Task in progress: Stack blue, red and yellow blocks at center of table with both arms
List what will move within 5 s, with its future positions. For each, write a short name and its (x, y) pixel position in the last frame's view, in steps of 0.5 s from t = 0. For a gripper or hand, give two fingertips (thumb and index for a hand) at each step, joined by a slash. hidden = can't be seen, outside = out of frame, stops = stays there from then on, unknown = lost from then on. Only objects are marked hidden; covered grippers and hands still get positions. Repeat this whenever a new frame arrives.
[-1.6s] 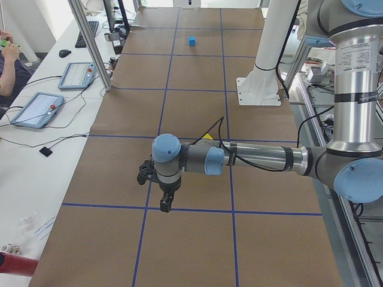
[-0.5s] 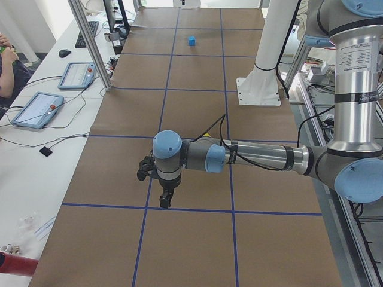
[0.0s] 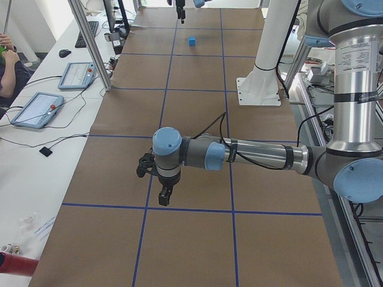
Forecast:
blue block: (191, 41) (191, 41) (191, 41) (191, 41) (191, 41) (188, 39) (184, 37) (181, 50) (179, 66) (177, 80) (178, 83)
robot's left gripper: (167, 203)/(174, 183) (165, 201)/(173, 182) (165, 201)/(173, 181) (165, 201)/(173, 181) (165, 201)/(173, 181) (165, 200)/(173, 181) (162, 195)/(171, 176) stops
robot's right gripper: (183, 24)/(179, 19) (185, 32)/(183, 28) (187, 37)/(186, 32) (190, 41)/(188, 36) (193, 43)/(191, 38) (193, 43)/(192, 40) (188, 39)/(187, 36) (179, 53)/(179, 49) (179, 77)/(179, 72) (180, 84)/(180, 79) (181, 87)/(181, 82)

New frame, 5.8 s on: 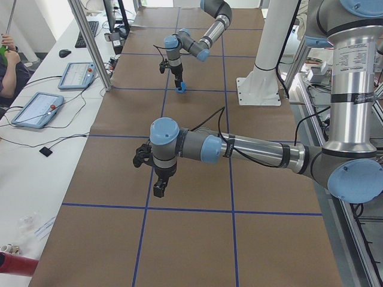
robot's left gripper: (161, 195)/(170, 176) (154, 185)/(163, 167) (162, 154)/(166, 138) (170, 139)/(178, 127) (168, 150)/(179, 139) (164, 153)/(174, 142) (160, 153)/(170, 142) (157, 155)/(168, 144) (156, 157)/(166, 146) (156, 158)/(164, 149) (158, 157)/(164, 150)
robot's right gripper: (180, 90)/(181, 83) (176, 86)/(178, 77) (165, 68)/(167, 61) (162, 55)/(163, 49) (164, 45)/(164, 39) (167, 36)/(166, 30) (168, 31)/(167, 26) (169, 28)/(168, 23) (169, 26)/(168, 21) (171, 23)/(169, 18) (174, 18)/(172, 13)

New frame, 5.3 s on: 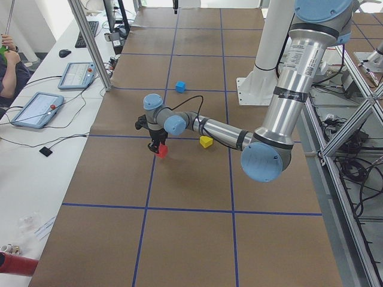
red block: (161, 151) (158, 129) (155, 108) (161, 96) (168, 86) (174, 78) (179, 78) stops
robot's left gripper: (158, 153)/(163, 147) (156, 145)/(161, 139) (152, 114)/(156, 108) (160, 85)/(162, 80) (167, 80)/(169, 75) (173, 80)/(176, 74) (177, 81)/(180, 76) (177, 83)/(180, 78) (177, 83)/(180, 78) (177, 83)/(180, 78) (177, 83)/(183, 74)
robot's right gripper: (176, 14)/(174, 10) (178, 12)/(177, 8) (181, 9)/(180, 5) (186, 6)/(184, 1) stops

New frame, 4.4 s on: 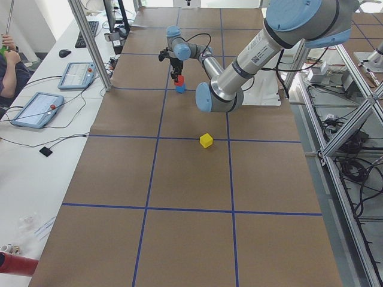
yellow block: (206, 141) (206, 141) (206, 141) (206, 141) (206, 141) (206, 141) (206, 141) (206, 141) (206, 141) (206, 139) (206, 124)
hand on the left: (4, 44)/(10, 46) (4, 44)/(10, 46) (4, 44)/(10, 46) (4, 44)/(10, 46) (4, 44)/(10, 46) (4, 44)/(10, 46) (4, 44)/(10, 45) (4, 42)/(10, 43) (6, 38)/(8, 37) (7, 35)/(6, 32) (6, 34)/(5, 31)
robot's left gripper: (177, 83)/(180, 78) (177, 83)/(183, 75) (174, 76)/(180, 67) (183, 91)/(189, 82) (192, 122)/(200, 111) (193, 136)/(201, 125) (194, 139)/(202, 129) (198, 141)/(206, 130) (200, 144)/(208, 133) (202, 147)/(210, 136) (203, 145)/(209, 138)

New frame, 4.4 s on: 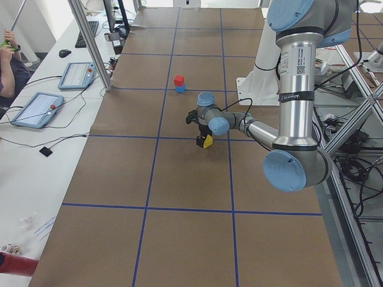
yellow block: (206, 141) (206, 125) (206, 110) (206, 95) (200, 79) (193, 73) (187, 72) (180, 70) (180, 71) stops
robot's left gripper: (202, 147)/(210, 136) (203, 146)/(209, 138) (206, 134)/(211, 127) (206, 98)/(209, 92) (199, 81)/(203, 76) (191, 74)/(194, 69) (185, 74)/(187, 69) (180, 73)/(183, 68) (178, 76)/(181, 71) stops

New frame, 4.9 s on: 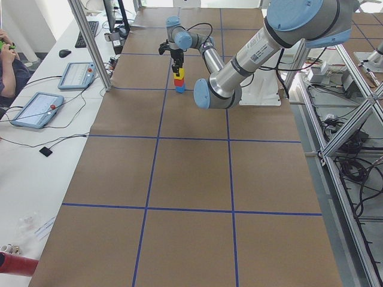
hand on the right: (4, 45)/(11, 46) (3, 45)/(11, 46) (3, 45)/(10, 46) (3, 45)/(10, 45) (4, 45)/(11, 46) (8, 47)/(14, 47) (13, 50)/(16, 48) stops
robot's left gripper: (178, 77)/(181, 72) (178, 77)/(181, 73) (178, 78)/(181, 73) (178, 78)/(181, 73) (177, 78)/(182, 69) (174, 71)/(179, 62) (166, 104)/(173, 94) (152, 155)/(161, 141) (160, 203)/(167, 185) (166, 208)/(171, 187) (169, 199)/(173, 178)

